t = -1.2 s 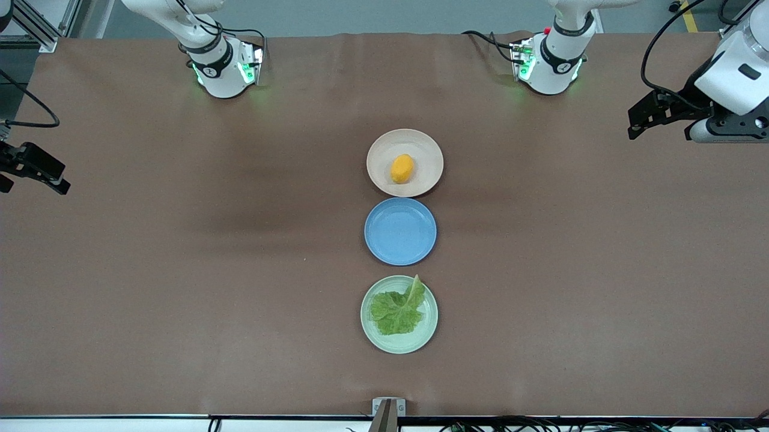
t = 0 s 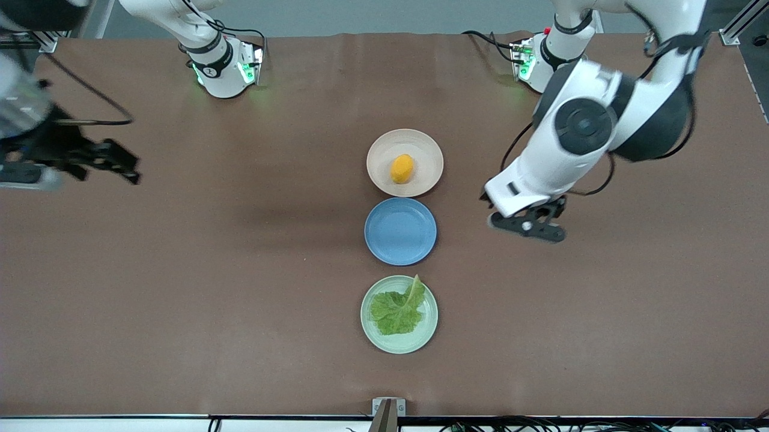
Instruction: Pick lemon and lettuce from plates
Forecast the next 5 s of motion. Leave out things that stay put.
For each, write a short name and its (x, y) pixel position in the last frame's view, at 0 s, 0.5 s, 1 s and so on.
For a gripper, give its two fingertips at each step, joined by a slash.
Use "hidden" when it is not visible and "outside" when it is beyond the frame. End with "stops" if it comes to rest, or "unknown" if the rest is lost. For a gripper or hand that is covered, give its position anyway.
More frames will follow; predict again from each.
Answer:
yellow lemon: (402, 168) (402, 168) (402, 168) (402, 168) (402, 168) (402, 168) (381, 158) (316, 150) (243, 180) (171, 210) (143, 233)
green lettuce leaf: (398, 310) (398, 310) (398, 310) (396, 310) (393, 311) (399, 314) (439, 316) (501, 308) (530, 300) (560, 291) (572, 288)
robot's left gripper: (491, 205)/(533, 215) (453, 240)/(489, 251) (410, 267)/(438, 280) (402, 296)/(421, 305) (403, 298)/(405, 299) (406, 303)/(407, 304) (451, 309)/(453, 310) (539, 293)/(541, 294) (580, 278)/(582, 279) (597, 266)/(628, 273) (655, 215)/(710, 219)
robot's right gripper: (89, 177)/(137, 180) (290, 152)/(329, 159) (359, 150)/(392, 157) (380, 162)/(409, 170) (386, 166)/(414, 176) (393, 169)/(411, 175) (388, 162)/(406, 168) (285, 148)/(309, 154) (163, 179)/(189, 181) (124, 218)/(147, 219) (132, 239)/(153, 239)

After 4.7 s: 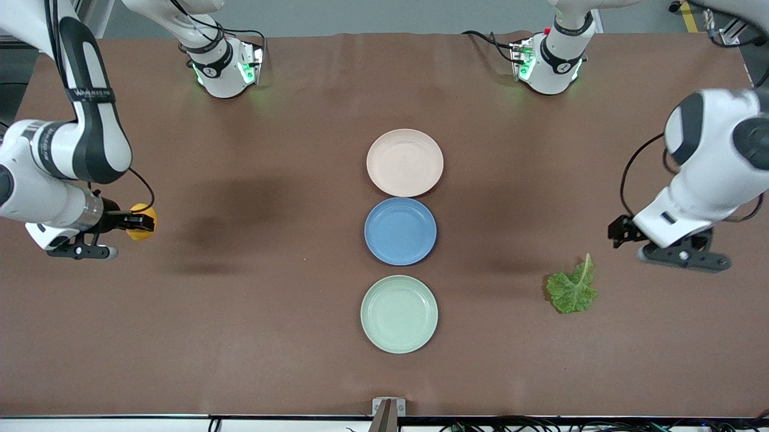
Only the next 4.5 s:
yellow lemon: (141, 222) (145, 240) (151, 245) stops
robot's left gripper: (617, 246)/(663, 253) (666, 190)/(722, 193) (652, 145)/(705, 146) (629, 129)/(679, 127) (634, 130)/(686, 128) stops
robot's right gripper: (128, 226)/(150, 227) (132, 245)/(152, 245) (138, 249)/(158, 250) (131, 248)/(159, 248) (100, 202)/(139, 205) (79, 172)/(123, 175) (22, 164)/(73, 169) outside/(51, 168) (8, 161)/(60, 165) (8, 161)/(61, 165)

